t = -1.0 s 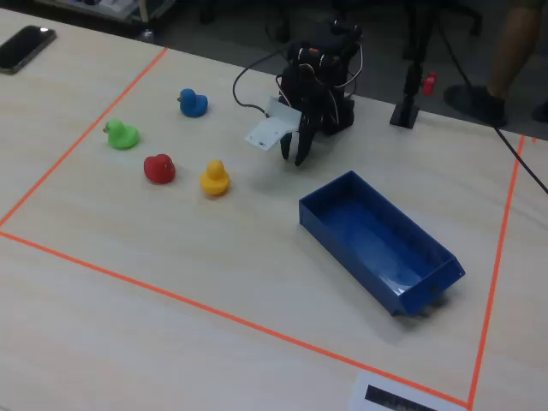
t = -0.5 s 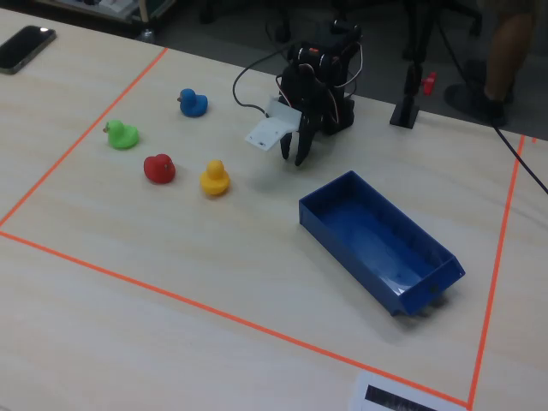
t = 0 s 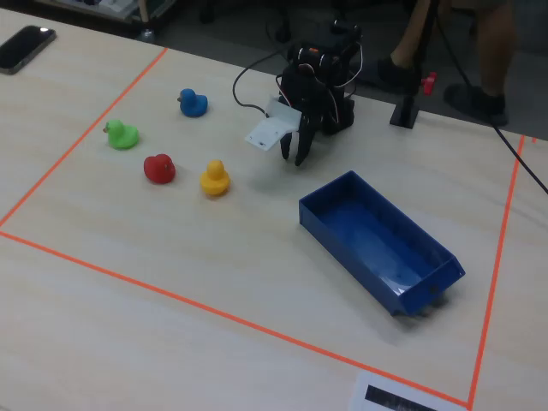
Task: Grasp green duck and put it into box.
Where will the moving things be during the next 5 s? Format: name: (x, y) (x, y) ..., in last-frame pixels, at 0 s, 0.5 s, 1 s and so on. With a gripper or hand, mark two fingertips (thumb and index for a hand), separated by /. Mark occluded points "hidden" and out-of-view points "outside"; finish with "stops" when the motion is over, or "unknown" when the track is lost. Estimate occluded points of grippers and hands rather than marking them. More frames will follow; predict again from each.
human hand: outside outside outside outside outside outside outside outside (532, 146)/(528, 150) (522, 151)/(518, 155) (514, 156)/(510, 161)
gripper: (288, 161)/(295, 165) (288, 161)/(295, 165) (288, 161)/(295, 165) (288, 161)/(295, 165) (268, 154)/(274, 158) (148, 70)/(156, 90) (102, 64)/(100, 91) (124, 99)/(123, 125) (114, 103)/(112, 129) (111, 110)/(110, 135) (109, 115)/(107, 141)

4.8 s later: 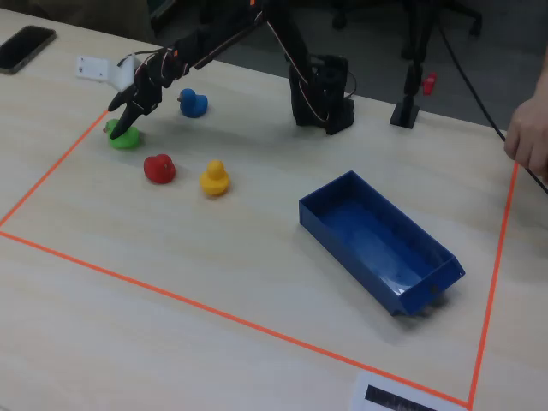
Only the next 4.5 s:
green rubber duck: (122, 134) (122, 134) (123, 132) (126, 128) (233, 125) (352, 150) (400, 205) (369, 224) (352, 220) (362, 220)
human hand: (515, 153)/(510, 158) (514, 161)/(510, 166) (515, 169)/(511, 174) outside outside outside outside outside outside outside
gripper: (109, 113)/(107, 138) (110, 118)/(108, 143) (111, 121)/(110, 141) (116, 127)/(116, 131) (165, 100)/(164, 102) (378, 163)/(384, 164) (391, 225)/(398, 227) (340, 206)/(372, 216) (277, 36)/(277, 36) (291, 127)/(291, 127)

